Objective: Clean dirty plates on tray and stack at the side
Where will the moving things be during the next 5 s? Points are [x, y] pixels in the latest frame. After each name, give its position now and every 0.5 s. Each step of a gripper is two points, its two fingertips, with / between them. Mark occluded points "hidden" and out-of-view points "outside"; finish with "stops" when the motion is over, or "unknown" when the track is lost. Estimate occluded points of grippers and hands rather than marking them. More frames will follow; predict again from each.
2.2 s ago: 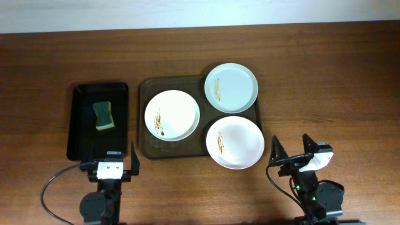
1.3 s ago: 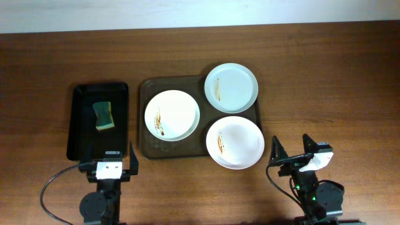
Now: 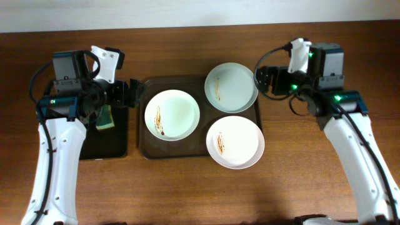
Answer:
green and yellow sponge: [104, 116] [104, 116] [104, 115] [110, 112] [124, 107] [138, 102] [151, 110] [161, 114] [164, 108] [161, 110] [149, 112]
cream white plate: [172, 115] [172, 115] [172, 115] [171, 116] [171, 116] [171, 116] [171, 116] [171, 115] [171, 112] [172, 113] [179, 108]
robot's left gripper: [113, 78]/[143, 85] [80, 117]/[105, 103] [78, 118]/[103, 103] [102, 111]/[113, 106] [112, 103]/[114, 102] [141, 99]/[141, 99] [159, 118]/[159, 118] [156, 120]/[156, 120] [155, 125]/[155, 125] [170, 128]/[170, 128] [144, 107]/[144, 107]
robot's right gripper: [256, 73]/[285, 71] [200, 104]/[209, 103] [197, 113]/[197, 113] [196, 113]/[197, 113] [196, 112]/[197, 112] [197, 112]/[197, 112] [197, 112]/[197, 112] [197, 112]/[197, 112] [197, 112]/[197, 112] [197, 112]/[197, 112] [204, 109]/[204, 109]

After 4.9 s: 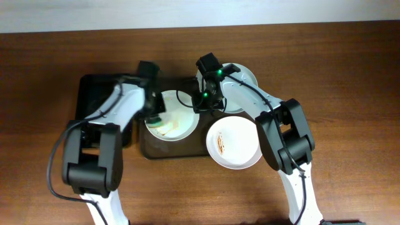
green and yellow sponge: [155, 116] [138, 103] [150, 106] [166, 117] [165, 127] [168, 122] [173, 115] [170, 110] [166, 105] [162, 101] [157, 102]
cream white plate: [172, 116] [193, 90] [183, 97] [169, 117] [169, 122] [169, 114] [171, 105] stops
robot's left gripper: [156, 114]/[156, 114] [137, 99]/[137, 99] [148, 95]/[148, 95] [175, 125]/[175, 125] [167, 129]/[167, 129] [168, 121]/[168, 121] [173, 108]/[173, 108] [164, 106]/[164, 106] [170, 113]/[170, 113] [159, 112]/[159, 112] [154, 99]/[154, 99]
robot's right gripper: [197, 112]/[198, 112] [213, 78]/[214, 78] [197, 97]/[197, 97] [199, 95]/[199, 95] [188, 114]/[198, 113] [195, 106]/[200, 106] stops

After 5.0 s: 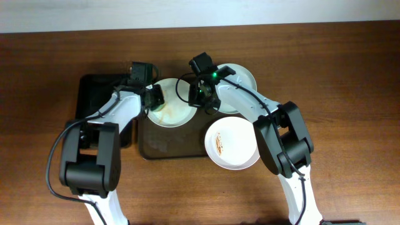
green and yellow sponge: [157, 102] [144, 79] [142, 82] [143, 85] [148, 85] [148, 84] [148, 84] [148, 85] [147, 86] [149, 94] [153, 108]
cream white plate: [171, 103] [179, 106] [198, 82] [250, 79] [311, 97] stops
pale pink plate: [234, 143] [234, 143] [234, 143] [234, 143] [234, 143] [229, 141] [214, 135] [195, 130] [176, 117] [170, 107] [169, 105]
robot's left gripper: [154, 99]/[154, 99] [147, 77]/[147, 77] [143, 82]/[143, 82] [146, 84]/[146, 84] [150, 82]/[150, 82] [149, 82]/[149, 82] [149, 82]/[149, 82] [150, 83]/[150, 83] [149, 84]/[149, 84] [157, 87]/[157, 87] [158, 110]/[158, 110]
robot's right gripper: [197, 104]/[198, 104] [205, 102]/[205, 102] [217, 70]/[217, 70] [311, 66]/[311, 66] [314, 103]/[329, 116] [257, 137]/[266, 139] [222, 114]/[222, 114] [214, 122]/[223, 119] [194, 101]/[194, 101] stops

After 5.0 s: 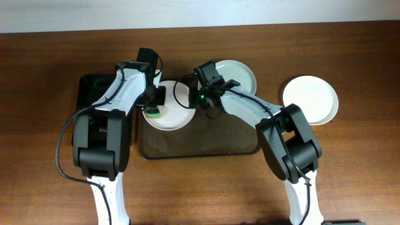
green and yellow sponge: [153, 108] hidden hidden hidden [159, 97] [167, 106] [155, 97] [143, 87] [134, 79] [132, 73] [132, 72]
pale pink plate: [169, 105] [171, 104] [173, 103] [173, 100] [173, 101] [173, 100] [174, 103] [174, 105] [180, 101] [198, 85] [227, 70]
robot's left gripper: [156, 106]/[156, 106] [154, 104]/[154, 104] [156, 101]/[156, 101] [172, 89]/[172, 89] [160, 92]/[160, 92] [161, 101]/[161, 101] [170, 91]/[170, 91] [147, 85]/[147, 85] [132, 70]/[132, 70] stops
robot's right gripper: [194, 101]/[194, 101] [195, 101]/[195, 101] [197, 100]/[197, 100] [198, 100]/[198, 100] [198, 99]/[198, 99] [198, 99]/[198, 100] [198, 100]/[198, 100] [194, 98]/[199, 98] [211, 85]/[211, 85] [221, 78]/[221, 78] [221, 65]/[221, 65]

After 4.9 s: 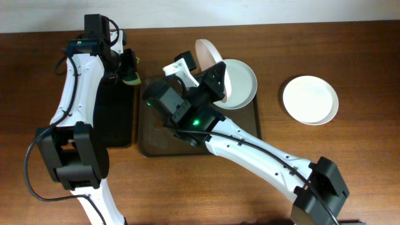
green and yellow sponge: [132, 72] [132, 72] [132, 72] [133, 72] [134, 72] [135, 72] [152, 79] [168, 86] [184, 103] [181, 94] [193, 96]
pale pink plate: [213, 71] [315, 68] [308, 97] stops
pale blue plate: [231, 84] [231, 84] [231, 84] [230, 90] [229, 96] [228, 103] [215, 103] [201, 103] [193, 103] stops
robot's left gripper: [134, 69]/[134, 69] [133, 69]/[133, 69] [133, 68]/[133, 68] [134, 68]/[134, 68] [137, 68]/[137, 68] [137, 68]/[137, 68] [137, 68]/[137, 68] [148, 71]/[148, 71] [190, 102]/[190, 102] [179, 91]/[179, 91] [196, 97]/[196, 97]
robot's right gripper: [223, 64]/[223, 64] [347, 76]/[347, 76] [317, 80]/[330, 88] [241, 90]/[250, 92] [219, 120]/[226, 120] [246, 94]/[258, 95] [241, 104]/[249, 104] [220, 102]/[220, 102] stops

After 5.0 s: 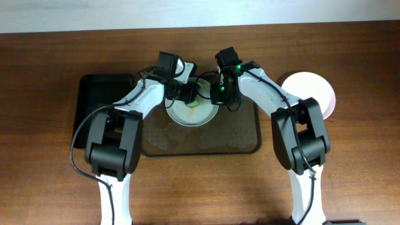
green and yellow sponge: [193, 96] [186, 102] [179, 108] [171, 107] [143, 84] [143, 82] [142, 83] [131, 96] [90, 115] stops
pale blue plate: [192, 101] [191, 103] [190, 105] [190, 106] [208, 98] [224, 74] [291, 79] [307, 95] stops
robot's left gripper: [196, 97]/[196, 97] [190, 112]/[190, 112] [172, 113]/[172, 113] [168, 107]/[168, 107] [144, 80]/[144, 80] [145, 78]/[145, 78] [146, 76]/[146, 76] [133, 94]/[133, 94] [82, 95]/[111, 86] stops
robot's right gripper: [218, 103]/[218, 103] [216, 104]/[216, 104] [216, 104]/[216, 104] [216, 104]/[216, 104] [234, 93]/[235, 93] [241, 73]/[241, 73] [342, 86]/[342, 86] [297, 91]/[323, 104] [296, 78]/[328, 88] [313, 91]/[355, 95] [285, 135]/[318, 134]

